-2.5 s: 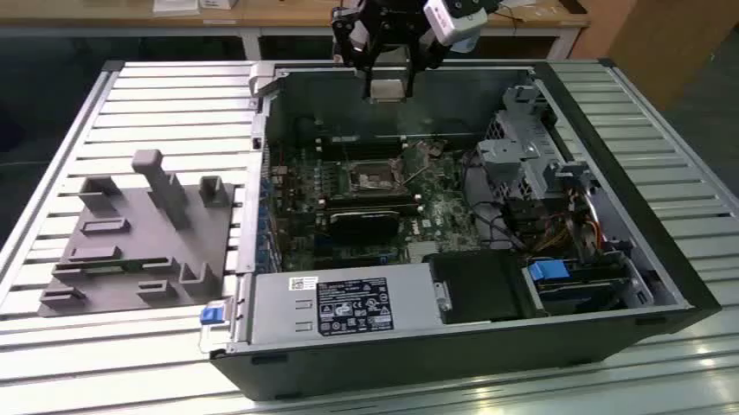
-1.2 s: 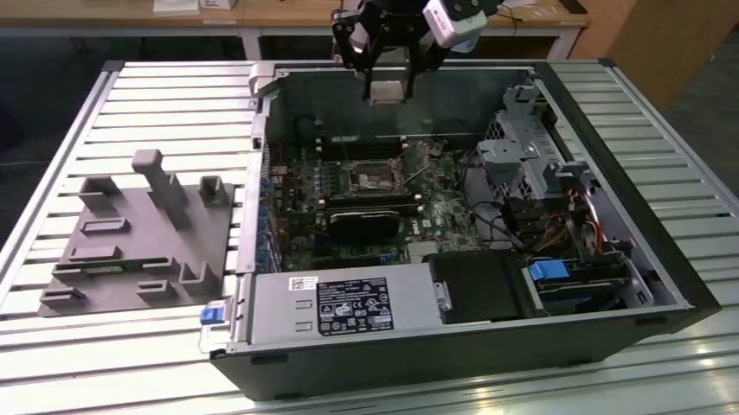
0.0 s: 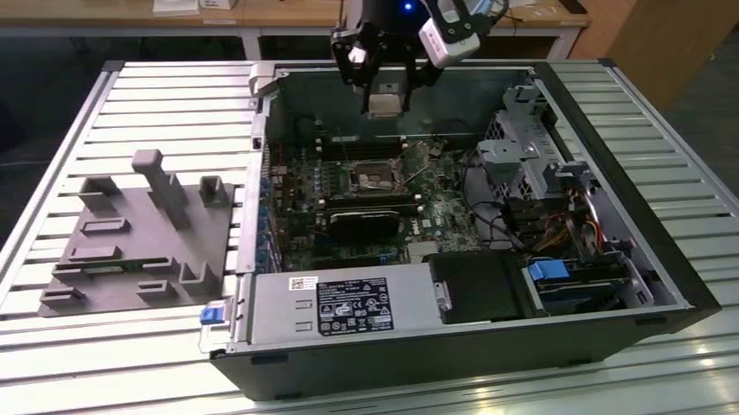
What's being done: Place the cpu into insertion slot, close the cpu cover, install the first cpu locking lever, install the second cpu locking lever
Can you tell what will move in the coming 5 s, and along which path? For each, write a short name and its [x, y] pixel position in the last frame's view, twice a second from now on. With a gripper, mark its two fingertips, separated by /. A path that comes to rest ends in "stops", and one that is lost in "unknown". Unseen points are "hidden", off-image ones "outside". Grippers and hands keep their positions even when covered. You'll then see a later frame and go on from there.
silver cpu chip: [385, 106] [385, 109] [384, 113] [383, 116] [383, 120] [383, 124] [383, 128] [383, 131] [383, 134] stops
gripper: [400, 116]/[368, 116] [400, 120]/[368, 120] [399, 123]/[367, 123] [398, 126]/[367, 126] [398, 130]/[367, 130] [397, 133]/[367, 134] [397, 136]/[367, 136] [396, 139]/[366, 139] [396, 142]/[366, 143] stops

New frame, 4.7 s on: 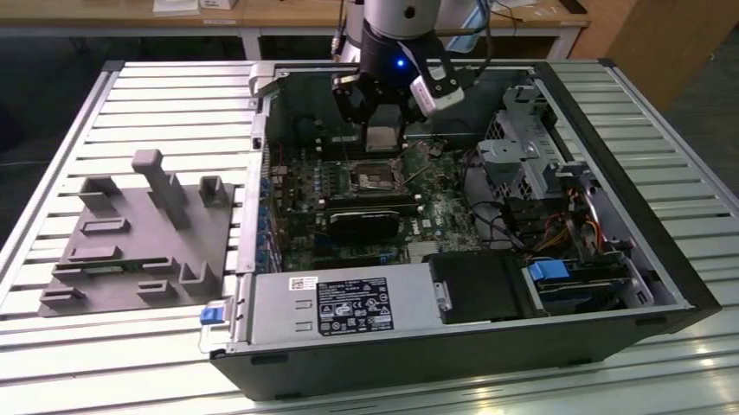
gripper: [395, 146]/[366, 147] [395, 148]/[366, 149] [395, 151]/[366, 151] [394, 153]/[366, 154] [395, 155]/[366, 155] [395, 157]/[367, 155] [396, 158]/[368, 154] [397, 160]/[369, 154] stops

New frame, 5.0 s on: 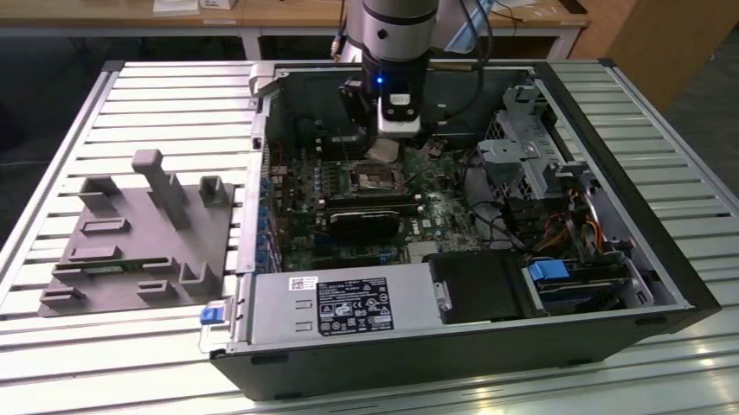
gripper: [399, 164]/[373, 153] [399, 166]/[375, 153] [399, 167]/[376, 153] [399, 169]/[378, 153] [399, 170]/[380, 154] [399, 172]/[381, 154] [399, 173]/[383, 155] [398, 175]/[385, 155] stops

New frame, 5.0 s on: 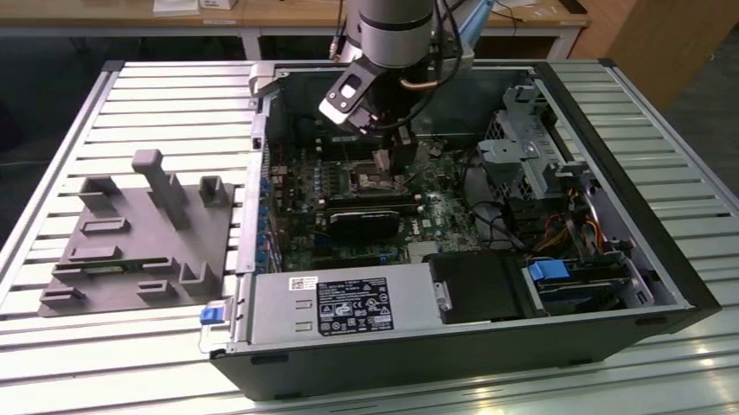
silver cpu chip: [387, 159] [386, 161] [385, 162] [384, 164] [384, 167] [383, 167] [381, 169] [379, 170] stops
gripper: [396, 179]/[389, 158] [394, 180]/[388, 159] [391, 181]/[386, 160] [390, 183]/[385, 162] [389, 186]/[383, 165] [387, 187]/[381, 166] [384, 187]/[380, 167] [382, 188]/[379, 167] stops

